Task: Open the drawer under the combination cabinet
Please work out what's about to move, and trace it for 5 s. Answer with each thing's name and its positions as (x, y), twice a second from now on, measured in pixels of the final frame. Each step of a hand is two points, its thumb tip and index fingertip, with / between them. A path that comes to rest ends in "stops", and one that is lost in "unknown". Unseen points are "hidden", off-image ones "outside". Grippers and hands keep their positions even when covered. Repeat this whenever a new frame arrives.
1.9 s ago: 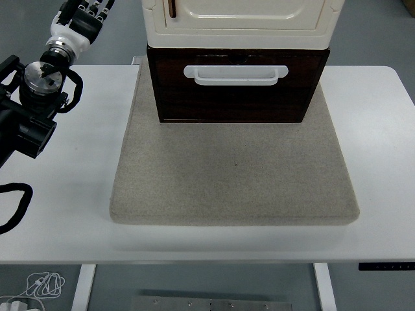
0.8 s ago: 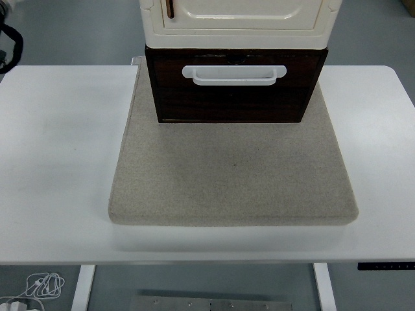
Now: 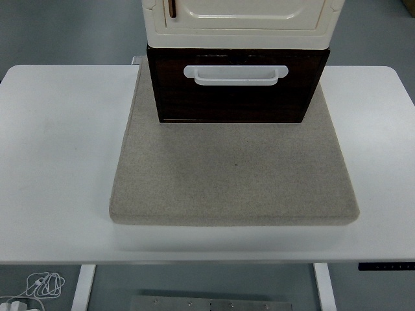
black and white robot hand: outside outside outside (243, 87)/(292, 19) (229, 99)/(269, 42) (219, 107)/(250, 60) (231, 107)/(255, 60) (235, 104)/(257, 60) (233, 107)/(252, 65) (233, 109)/(254, 68) (238, 114)/(257, 73)

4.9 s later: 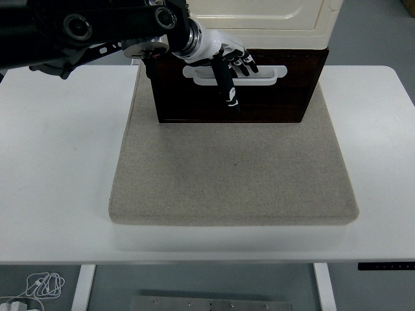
dark wooden drawer with white handle: (237, 72) (237, 72) (237, 76) (238, 79) (238, 81) (239, 84) (240, 86) stops
black and white robot hand: (237, 113)/(256, 71) (239, 117)/(260, 77) (238, 122)/(262, 84) (236, 128)/(264, 90) (237, 132)/(267, 95) (240, 136)/(272, 101) (244, 141)/(278, 106) (248, 142)/(285, 107) (265, 122)/(304, 82) (283, 101)/(324, 54) outside

